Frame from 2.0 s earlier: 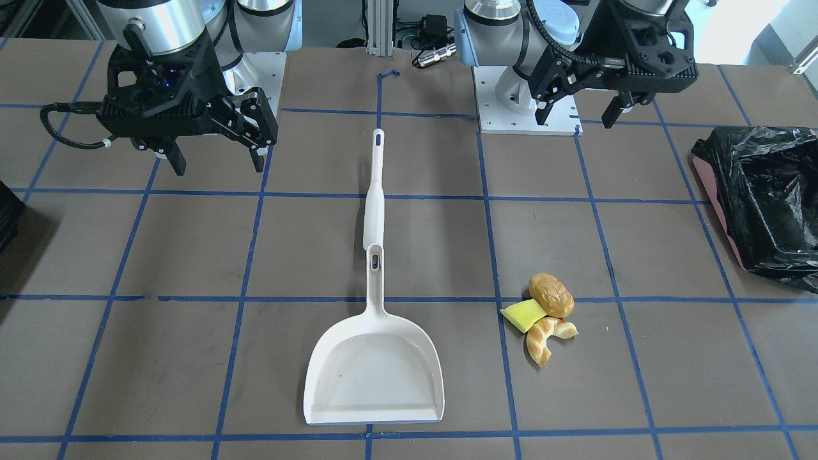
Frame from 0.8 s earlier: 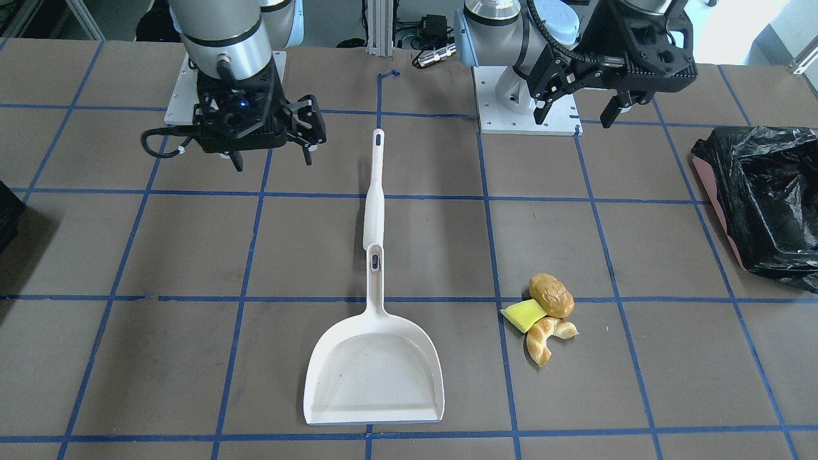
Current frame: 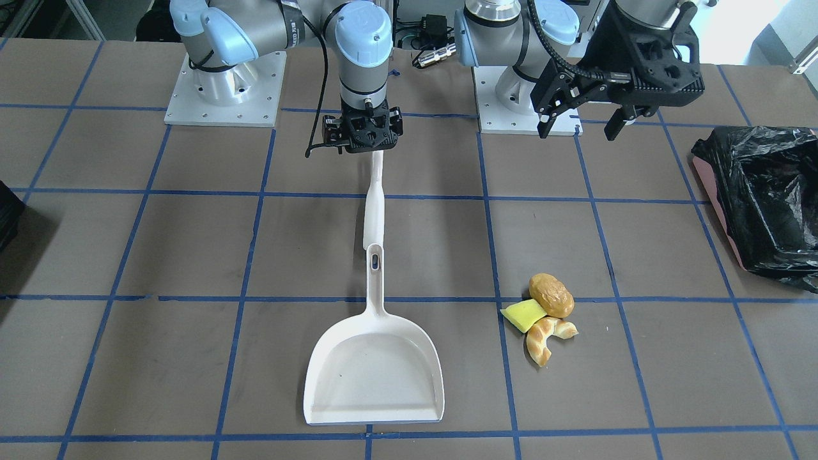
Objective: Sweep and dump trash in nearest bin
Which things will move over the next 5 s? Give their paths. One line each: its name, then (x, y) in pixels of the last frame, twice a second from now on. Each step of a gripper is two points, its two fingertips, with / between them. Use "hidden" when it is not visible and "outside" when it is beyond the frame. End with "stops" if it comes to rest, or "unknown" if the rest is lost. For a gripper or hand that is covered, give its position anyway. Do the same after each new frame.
white dustpan: (374, 358) (374, 358) (374, 358) (374, 358) (374, 358) (374, 358) (374, 358) (362, 358) (368, 366) (426, 376) (556, 373)
white hand brush: (374, 201) (374, 201) (374, 201) (374, 201) (374, 201) (374, 201) (374, 201) (375, 199) (378, 198) (381, 204) (389, 222)
robot's left gripper: (603, 138)/(542, 136) (573, 166)/(512, 164) (512, 211)/(453, 205) (471, 256)/(414, 246) (423, 280)/(370, 271) (399, 286)/(349, 277) (394, 283)/(348, 275) (381, 282)/(362, 278) (382, 280)/(365, 276) (454, 297)/(434, 291) (618, 300)/(597, 290)
robot's right gripper: (382, 147)/(340, 151) (390, 149)/(350, 154) (392, 151)/(353, 153) (392, 153)/(357, 153) (386, 154)/(369, 153) (386, 153)/(375, 152) (386, 152)/(375, 152) (388, 151)/(376, 150) (390, 151)/(378, 150) (396, 156)/(385, 154) (404, 172)/(392, 169)

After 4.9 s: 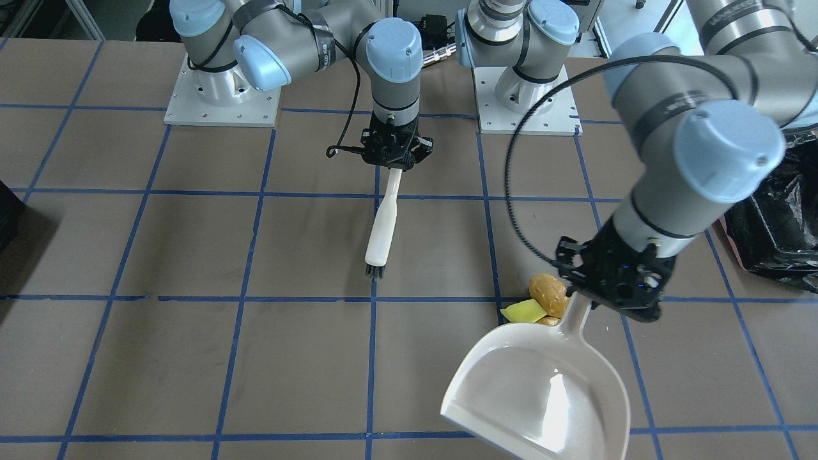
white dustpan: (543, 381) (606, 345) (669, 310) (680, 304) (674, 307) (669, 311) stops
white hand brush: (385, 218) (405, 235) (425, 252) (452, 255) (482, 253) (512, 252) (544, 255) (578, 260) (603, 264) (584, 258) (564, 266)
brown bread roll: (551, 295) (551, 295) (551, 295) (551, 295) (551, 295) (551, 295) (576, 299) (612, 305) (646, 312) (667, 326) (684, 337)
yellow-green sponge piece: (523, 314) (523, 314) (523, 314) (523, 314) (523, 314) (523, 314) (540, 320) (565, 329) (585, 336) stops
croissant: (548, 339) (548, 339) (548, 339) (548, 339) (548, 339) (548, 339) (557, 347) (570, 360) (582, 371) stops
robot's left gripper: (583, 303)/(563, 293) (724, 278)/(706, 264) (770, 275)/(759, 259) (758, 303)/(752, 286) (750, 313)/(745, 297) (748, 316)/(743, 300) stops
robot's right gripper: (402, 169)/(390, 167) (418, 182)/(406, 179) (457, 207)/(445, 201) (500, 215)/(489, 208) (536, 217)/(526, 209) (561, 219)/(551, 211) (569, 213)/(557, 208) (578, 207)/(565, 206) (596, 204)/(584, 206) (583, 195)/(571, 197) (556, 208)/(543, 206)

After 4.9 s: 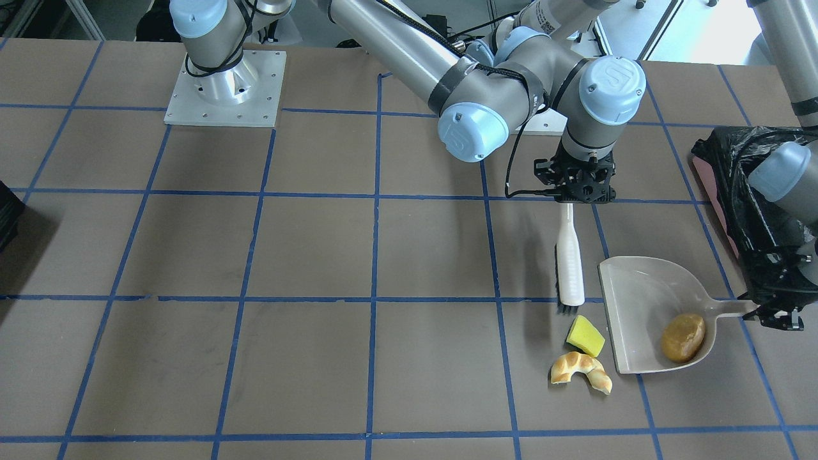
white hand brush: (569, 253) (546, 315) (535, 358) (551, 358) (575, 336) (605, 303) (633, 273) (646, 271) (649, 269) (640, 268) (631, 266)
yellow-green sponge piece: (585, 336) (585, 336) (586, 336) (587, 336) (595, 324) (605, 306) (617, 290) (631, 288) stops
croissant: (582, 371) (582, 371) (583, 370) (587, 370) (600, 360) (618, 347) (634, 334) (636, 331) (638, 332) (640, 336) (642, 340)
robot's right gripper: (563, 199)/(550, 198) (537, 254)/(523, 252) (545, 291)/(531, 288) (539, 281)/(526, 282) (552, 258)/(539, 262) (607, 204)/(593, 208) (616, 196)/(602, 200) (631, 191)/(616, 195) (636, 198)/(622, 202) (636, 210)/(622, 214) (621, 201)/(608, 204)

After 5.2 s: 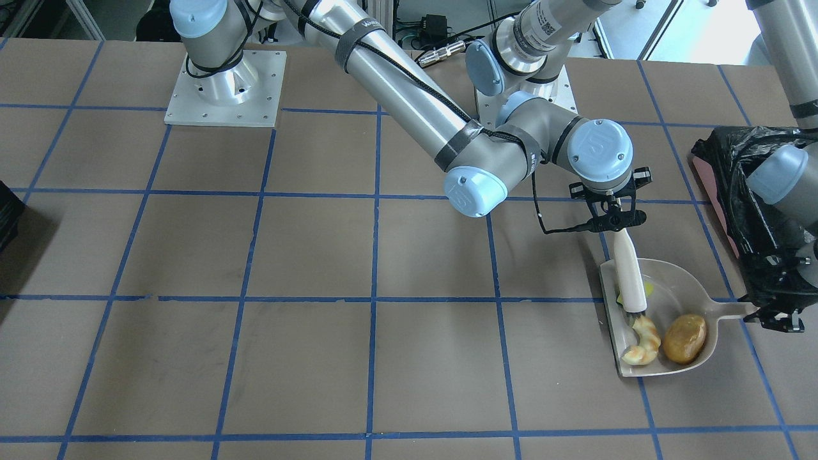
white dustpan: (668, 316) (668, 316) (671, 319) (689, 313) (725, 294) (760, 269) (793, 222) (811, 188) (816, 163) (817, 153) (817, 153)
white hand brush: (628, 266) (628, 263) (611, 280) (553, 288) (463, 269) (393, 253) (384, 243) (380, 239) stops
brown bread roll: (685, 339) (685, 339) (687, 341) (708, 334) (749, 312) (780, 296) hidden hidden hidden hidden hidden
yellow-green sponge piece: (634, 293) (633, 290) (632, 289) (654, 285) (702, 275) (748, 257) (790, 213) hidden hidden hidden hidden
croissant: (643, 341) (643, 341) (644, 344) (666, 338) (707, 321) (749, 296) (793, 245) hidden hidden hidden hidden
robot's left gripper: (745, 320)/(739, 304) (746, 321)/(740, 305) (748, 321)/(743, 305) (747, 321)/(740, 305) (767, 305)/(758, 288) outside outside outside outside outside outside
robot's right gripper: (617, 195)/(604, 198) (617, 189)/(603, 192) (615, 198)/(601, 200) (564, 227)/(549, 228) (464, 211)/(450, 211) (394, 187)/(381, 186) (384, 176)/(372, 175) (382, 171)/(370, 170) (384, 173)/(372, 172) stops

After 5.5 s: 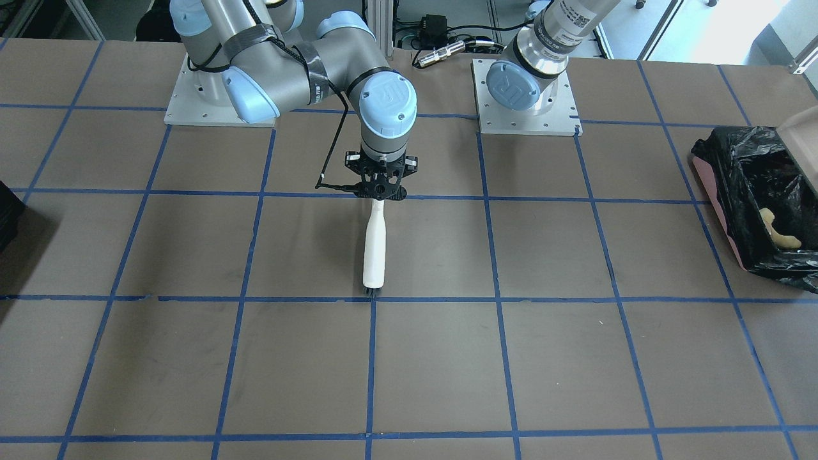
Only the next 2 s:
robot's right gripper: (383, 180)/(371, 179) (393, 183)/(363, 180) (397, 188)/(363, 185) (406, 174)/(364, 172) (397, 110)/(349, 108)

